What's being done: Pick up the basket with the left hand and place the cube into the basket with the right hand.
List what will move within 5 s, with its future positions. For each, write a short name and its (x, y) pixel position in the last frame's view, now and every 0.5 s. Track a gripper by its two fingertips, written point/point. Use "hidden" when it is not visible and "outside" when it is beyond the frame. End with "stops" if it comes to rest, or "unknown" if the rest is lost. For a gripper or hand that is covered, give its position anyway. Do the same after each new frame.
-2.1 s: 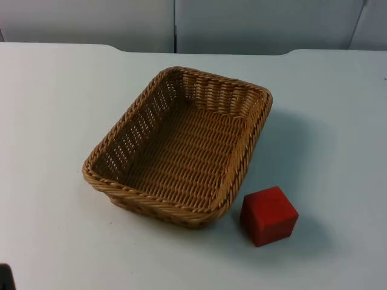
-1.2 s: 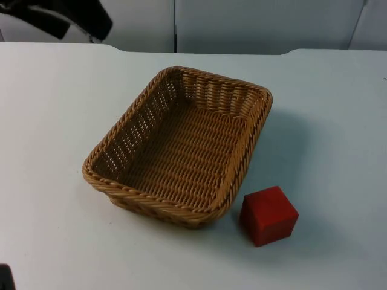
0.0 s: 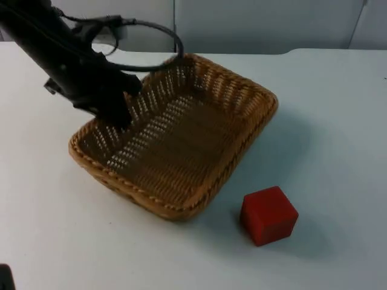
brown wicker basket: (174, 137) (139, 88) (140, 91) (137, 74) (134, 62) (133, 61) (133, 60) (133, 60) (133, 59) (132, 55) (131, 52)
red cube: (269, 216) (269, 216) (269, 216) (269, 216) (269, 216) (269, 216) (269, 216) (269, 216) (262, 201) (229, 124) (195, 48)
left gripper: (124, 129)/(114, 123) (89, 82)/(77, 76) (91, 84)/(79, 78) (88, 71)/(76, 66) (84, 61)/(72, 56) (84, 61)/(72, 56) (84, 60)/(72, 55) (84, 59)/(72, 54) (84, 59)/(72, 54) (83, 57)/(71, 52) (82, 54)/(70, 50)
right gripper: outside outside outside outside outside (349, 69)/(386, 72) (238, 173)/(304, 172) (257, 224)/(324, 217) (240, 212)/(298, 200) (211, 144)/(258, 132) (183, 75)/(219, 63)

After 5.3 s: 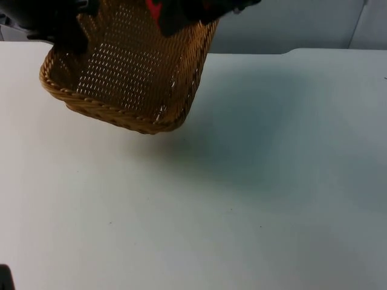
brown wicker basket: (130, 50) (130, 49) (129, 47) (131, 51) (146, 78) (161, 104) (174, 128) (177, 137) (179, 146) (181, 154) (181, 154)
red cube: (175, 2) (160, 60) (148, 76) (148, 99) (161, 121) (173, 142) (182, 161) (177, 167) (172, 174) (168, 179) (168, 179)
left gripper: (82, 53)/(70, 49) (82, 53)/(69, 49) (81, 52)/(69, 48) (83, 56)/(71, 52) (98, 78)/(86, 73) (114, 100)/(101, 95) (126, 118)/(114, 113) outside outside outside outside
right gripper: (166, 34)/(195, 22) (149, 95)/(178, 82) (139, 95)/(170, 81) (138, 57)/(174, 41) outside outside outside outside outside outside outside

